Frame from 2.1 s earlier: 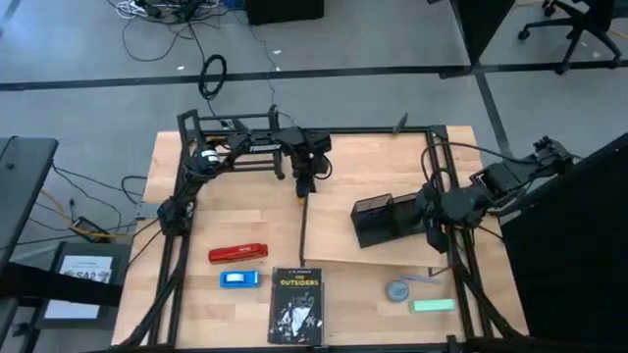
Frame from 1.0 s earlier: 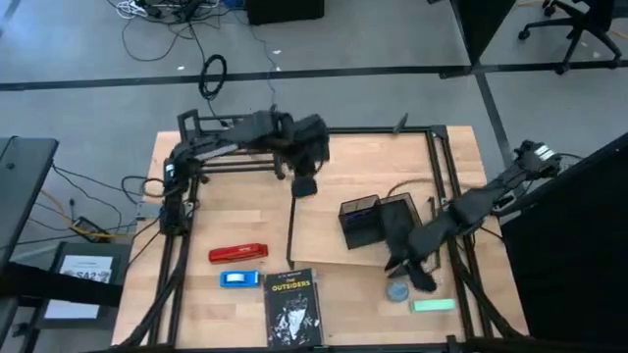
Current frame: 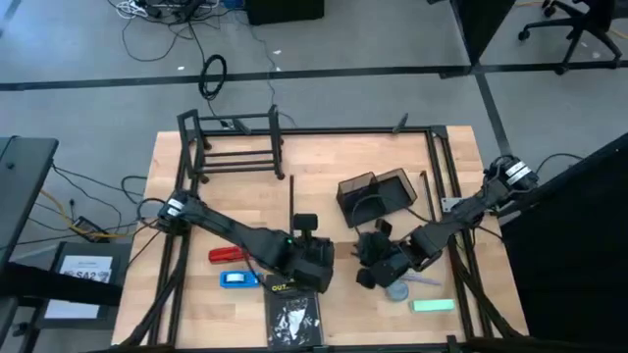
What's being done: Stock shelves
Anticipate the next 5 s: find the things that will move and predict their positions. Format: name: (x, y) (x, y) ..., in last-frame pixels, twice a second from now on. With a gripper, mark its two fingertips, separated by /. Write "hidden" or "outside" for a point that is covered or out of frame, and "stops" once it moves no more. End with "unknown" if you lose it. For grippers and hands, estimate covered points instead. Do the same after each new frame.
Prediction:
wooden shelf with black metal legs: (360, 208) (358, 181) (355, 161) (351, 152) (346, 143) (347, 148) (350, 153) (347, 145) stops
black mesh desk organizer: (377, 197) (374, 170) (370, 149) (365, 138) (359, 128) (359, 132) (360, 135) (358, 129) stops
left gripper: (299, 241)/(309, 241) (304, 212)/(312, 212) (306, 191)/(313, 191) (304, 181)/(312, 181) (303, 171)/(311, 171) (314, 177)/(326, 176) (312, 190)/(325, 190) (308, 175)/(319, 175) (316, 175)/(327, 173) (318, 180)/(329, 180) (307, 188)/(315, 192)
right gripper: (353, 244)/(351, 254) (356, 211)/(354, 218) (359, 187)/(356, 193) (363, 177)/(360, 183) (366, 167)/(363, 174) (377, 168)/(374, 175) (372, 185)/(369, 193) (361, 201)/(358, 210) (350, 209)/(347, 220) (337, 208)/(334, 222) (325, 198)/(317, 216)

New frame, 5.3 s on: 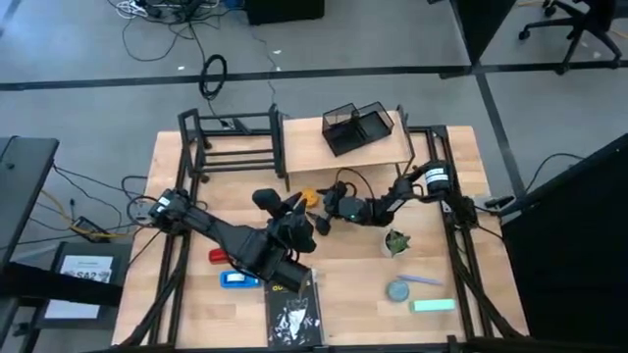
black mesh desk organizer: (358, 128) (358, 128) (358, 128) (358, 128) (358, 128) (358, 128) (358, 128) (358, 128) (358, 128) (357, 147) (354, 178)
round orange tin: (309, 197) (308, 199) (331, 236) (356, 275) (371, 299) (376, 304) stops
left gripper: (300, 192)/(306, 200) (300, 193)/(306, 200) (298, 207)/(304, 214) (298, 219)/(304, 226) (300, 224)/(306, 231) (302, 219)/(308, 226) (303, 213)/(310, 220) (304, 218)/(309, 225) (304, 225)/(308, 232) stops
right gripper: (317, 191)/(307, 213) (309, 189)/(304, 210) (329, 225)/(326, 247) (353, 262)/(352, 287) (369, 286)/(369, 313) (369, 273)/(370, 302) (367, 247)/(367, 276) (360, 200)/(360, 223) (351, 148)/(352, 163) (346, 147)/(347, 158) (344, 179)/(345, 190)

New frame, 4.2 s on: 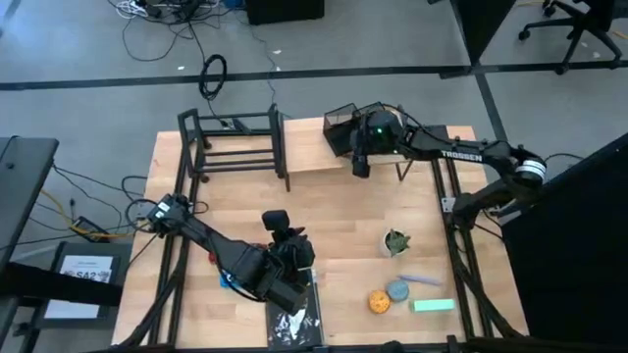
black mesh desk organizer: (358, 128) (356, 160) (353, 191) (345, 205) (341, 205) (341, 204) (333, 214) (325, 223) (319, 226) stops
dark purple pen: hidden hidden (347, 226) hidden hidden (361, 255) (361, 255) (361, 257) (360, 260) stops
left gripper: (304, 227)/(307, 235) (304, 227)/(307, 234) (303, 226)/(306, 233) (303, 226)/(306, 233) (302, 227)/(305, 233) (303, 227)/(306, 234) (303, 228)/(306, 235) (300, 231)/(304, 238) (295, 236)/(300, 242) (291, 241)/(296, 246) (289, 241)/(294, 247)
right gripper: (347, 127)/(348, 139) (345, 160)/(346, 171) (343, 192)/(344, 203) (340, 226)/(341, 233) (339, 232)/(338, 240) (336, 220)/(333, 227) (332, 216)/(330, 224) (333, 215)/(332, 224) (336, 213)/(337, 222) (337, 213)/(339, 222) (340, 215)/(341, 225)

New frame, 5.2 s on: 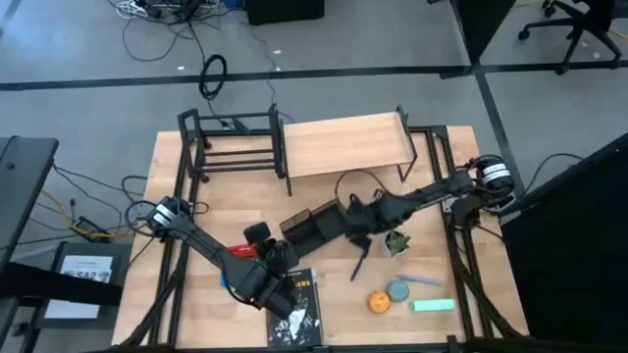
black mesh desk organizer: (315, 227) (308, 230) (306, 233) (302, 238) stops
left gripper: (289, 240)/(294, 246) (289, 239)/(294, 245) (289, 239)/(294, 245) (295, 227)/(301, 232) (308, 197)/(318, 200) (315, 177)/(325, 178) (318, 169)/(328, 169) (319, 170)/(328, 170) (319, 170)/(328, 170) (322, 174)/(331, 174) (325, 163)/(334, 163)
right gripper: (343, 213)/(344, 225) (334, 225)/(335, 234) (337, 225)/(338, 234) (343, 214)/(344, 224) (377, 171)/(377, 182) (399, 149)/(399, 159) (409, 153)/(410, 161) (411, 154)/(412, 162) (408, 151)/(409, 159) (419, 157)/(420, 165) (424, 156)/(424, 164)

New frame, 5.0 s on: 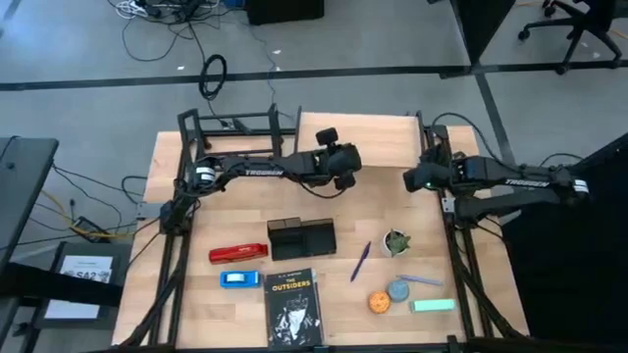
left gripper: (325, 163)/(334, 163) (324, 160)/(333, 160) (328, 161)/(336, 161) (335, 160)/(345, 164) (319, 159)/(325, 169) (282, 152)/(282, 166) (256, 171)/(258, 179) (246, 183)/(248, 189) stops
right gripper: (424, 156)/(424, 164) (420, 148)/(421, 156) (425, 149)/(426, 157) (437, 148)/(438, 159) (447, 167)/(449, 177) (428, 193)/(432, 202) (414, 172)/(416, 181) (404, 173)/(404, 182) (395, 172)/(394, 180) (391, 176)/(391, 184) (391, 176)/(391, 184)

